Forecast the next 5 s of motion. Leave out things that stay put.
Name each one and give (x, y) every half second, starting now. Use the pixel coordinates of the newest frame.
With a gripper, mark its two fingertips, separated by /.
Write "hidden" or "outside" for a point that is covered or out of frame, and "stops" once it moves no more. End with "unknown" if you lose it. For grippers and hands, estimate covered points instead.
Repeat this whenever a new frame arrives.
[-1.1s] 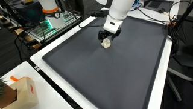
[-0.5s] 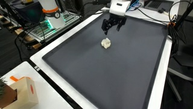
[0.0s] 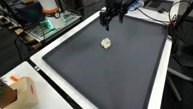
gripper: (108, 30)/(120, 23) (104, 32)/(116, 20) (95, 35)/(105, 24) (90, 39)/(99, 31) (90, 42)/(100, 36) (93, 44)/(105, 42) (95, 46)/(107, 46) (96, 45)/(108, 47) (96, 43)/(109, 46) (98, 43)/(110, 46) (100, 42)/(112, 45)

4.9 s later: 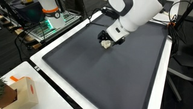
gripper: (100, 42)/(111, 45) (103, 41)/(114, 43) (106, 40)/(116, 42) (110, 40)/(119, 42) (110, 39)/(119, 40) (109, 38)/(117, 39) (107, 38)/(115, 37) (105, 38)/(112, 36) (103, 37)/(110, 36) (101, 37)/(109, 35) (101, 37)/(109, 33)

